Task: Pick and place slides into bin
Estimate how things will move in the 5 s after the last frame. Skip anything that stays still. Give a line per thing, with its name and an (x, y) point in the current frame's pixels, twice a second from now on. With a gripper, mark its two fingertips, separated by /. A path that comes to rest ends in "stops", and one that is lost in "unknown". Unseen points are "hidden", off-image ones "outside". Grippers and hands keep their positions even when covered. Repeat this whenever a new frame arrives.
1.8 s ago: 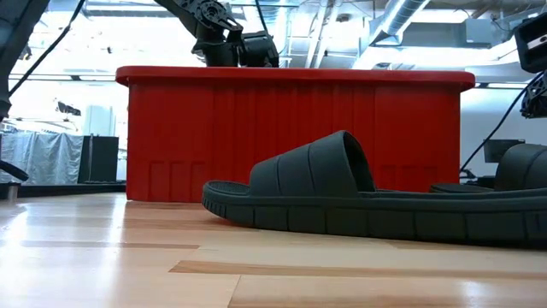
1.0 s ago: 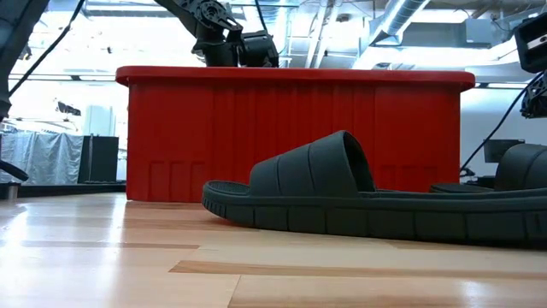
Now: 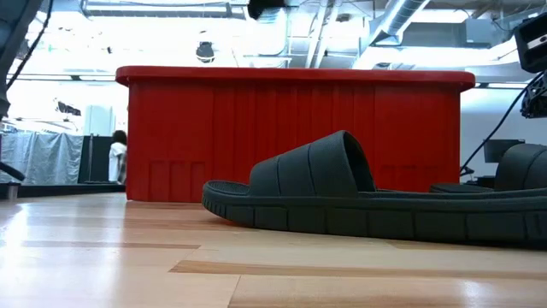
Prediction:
robot's left gripper: (286, 2)/outside outside outside outside outside outside outside outside outside outside outside
robot's right gripper: outside outside outside outside outside outside outside outside outside (487, 40)/(481, 48) outside

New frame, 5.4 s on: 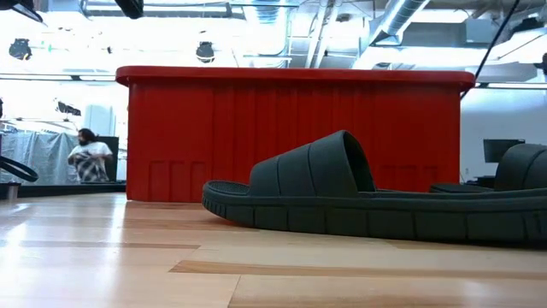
dark slide sandal: (528, 181) (528, 181) (531, 174) (534, 171) (534, 171) (533, 151) (508, 108) (399, 49) (312, 2) (318, 5) (335, 40)

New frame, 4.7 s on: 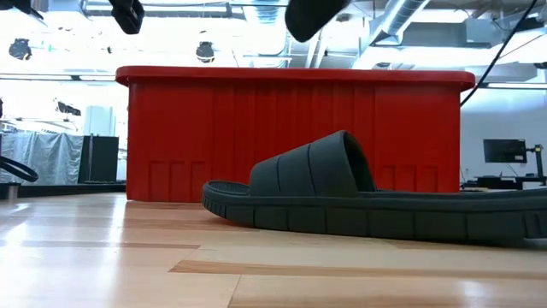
dark slide sandal: (320, 7) (342, 57) hidden hidden hidden hidden hidden hidden hidden hidden hidden
robot's right gripper: outside (358, 16)/(358, 16) (378, 74)/(378, 74) (375, 105)/(375, 105) (378, 126)/(378, 126) (377, 137)/(376, 138) (377, 137)/(375, 137) (377, 136)/(375, 137) (377, 135)/(372, 137) (350, 96)/(347, 95) (352, 3)/(347, 11)

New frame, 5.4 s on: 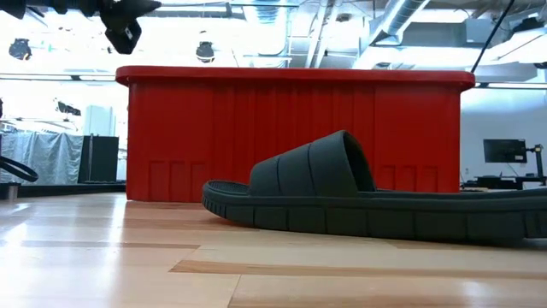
dark slide sandal: (380, 197) (380, 197) (380, 197) (380, 197) (380, 197) (380, 197) (380, 197) (382, 197) (388, 197) (395, 198) (390, 193)
robot's left gripper: (159, 1)/outside (168, 17)/outside (154, 12)/outside (152, 47)/(131, 38) (162, 59)/(135, 71) (193, 103)/(168, 127) (207, 126)/(182, 149) (211, 166)/(187, 186) (221, 175)/(195, 197) (251, 198)/(227, 220) (237, 193)/(232, 198)
robot's right gripper: outside outside/(483, 4) (513, 8)/(515, 27) outside outside outside outside outside outside outside outside

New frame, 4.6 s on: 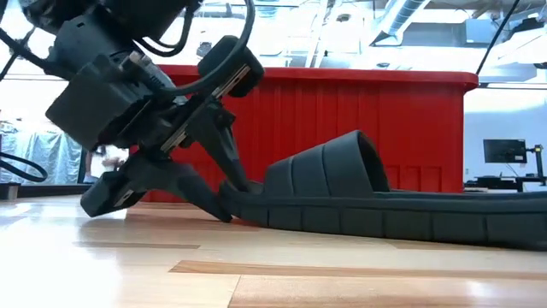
dark slide sandal: (397, 198) (387, 189) (381, 127) (385, 44) (374, 30) (364, 15) (358, 6) (359, 3) (349, 1) (332, 1) hidden
robot's left gripper: (249, 199)/(231, 216) (236, 186)/(231, 191) (262, 127)/(257, 132) outside/(286, 2) (266, 36)/(264, 41) outside outside outside outside outside outside

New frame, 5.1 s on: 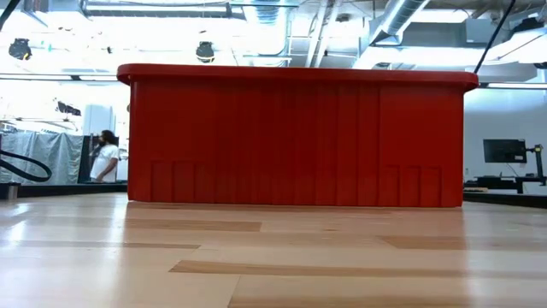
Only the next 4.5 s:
robot's right gripper: outside outside outside (376, 3)/(376, 3) (357, 50)/(357, 50) (326, 66)/(326, 66) (318, 102)/(318, 102) (321, 110)/(321, 110) (333, 133)/(333, 133) (334, 138)/(334, 138)

